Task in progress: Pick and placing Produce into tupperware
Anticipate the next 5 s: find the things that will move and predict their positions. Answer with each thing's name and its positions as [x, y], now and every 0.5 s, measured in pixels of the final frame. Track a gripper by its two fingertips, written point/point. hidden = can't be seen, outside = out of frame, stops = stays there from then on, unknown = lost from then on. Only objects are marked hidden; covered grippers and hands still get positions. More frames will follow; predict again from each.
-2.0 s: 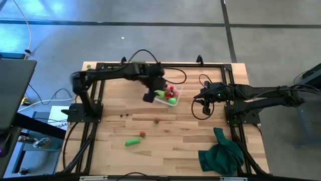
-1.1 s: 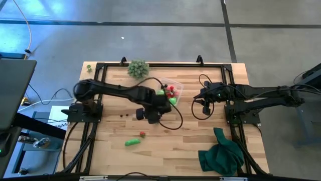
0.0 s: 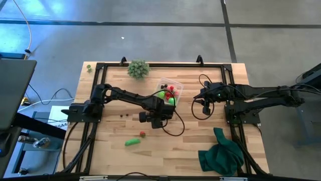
robot's left gripper: [159, 120]/[154, 121] [161, 121]/[156, 121] [157, 119]/[152, 122] [156, 119]/[150, 120] [157, 116]/[151, 117] [156, 118]/[151, 118] [157, 118]/[153, 118] [157, 118]/[153, 118] [157, 117]/[153, 118] [167, 108]/[162, 110] [169, 82]/[166, 86]

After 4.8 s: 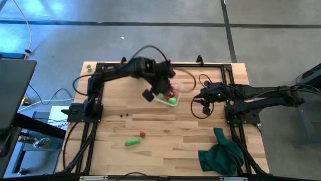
robot's left gripper: [167, 89]/[163, 93] [172, 83]/[169, 87] [167, 93]/[165, 96] [168, 95]/[166, 98] [169, 95]/[165, 99] [166, 93]/[163, 98] [157, 93]/[155, 97] [153, 88]/[150, 93] [140, 98]/[139, 104] [132, 128]/[130, 133] [133, 134]/[131, 141]

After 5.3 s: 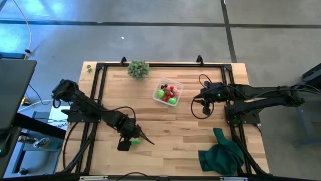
robot's left gripper: [133, 136]/[130, 145] [132, 137]/[131, 147] [132, 136]/[132, 145] [133, 131]/[134, 141] [133, 126]/[133, 136] [136, 128]/[133, 138] [136, 133]/[134, 138] [136, 133]/[134, 138] [136, 134]/[135, 137] [139, 132]/[137, 136] [157, 97]/[157, 102]

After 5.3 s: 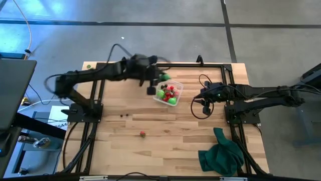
green toy cucumber: [162, 77] [172, 86] [167, 90] stops
robot's left gripper: [166, 76]/[166, 80] [174, 85]/[173, 88] [169, 89]/[168, 92] [170, 88]/[168, 93] [170, 86]/[168, 92] [163, 91]/[159, 97] [155, 99]/[151, 106] [142, 111]/[140, 119] [139, 128]/[134, 134] [142, 132]/[136, 136] [145, 133]/[139, 137]

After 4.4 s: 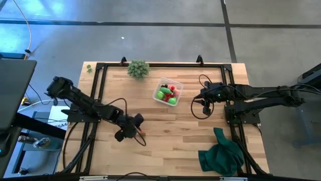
robot's left gripper: [141, 131]/[135, 136] [145, 133]/[139, 137] [146, 133]/[140, 137] [145, 135]/[139, 139] [144, 136]/[138, 140] [145, 134]/[139, 138] [143, 135]/[138, 139] [143, 135]/[139, 138] [148, 135]/[145, 138] [162, 126]/[159, 130] [168, 90]/[167, 96]

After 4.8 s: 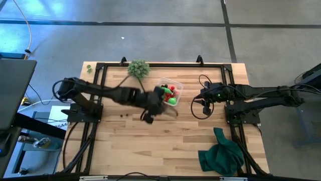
robot's left gripper: [167, 105]/[165, 110] [169, 80]/[168, 85] [167, 91]/[166, 95] [167, 92]/[166, 96] [167, 91]/[166, 97] [160, 92]/[159, 98] [150, 91]/[148, 96] [132, 93]/[132, 99] [125, 108]/[124, 112] [126, 111]/[125, 116] [128, 111]/[126, 116]

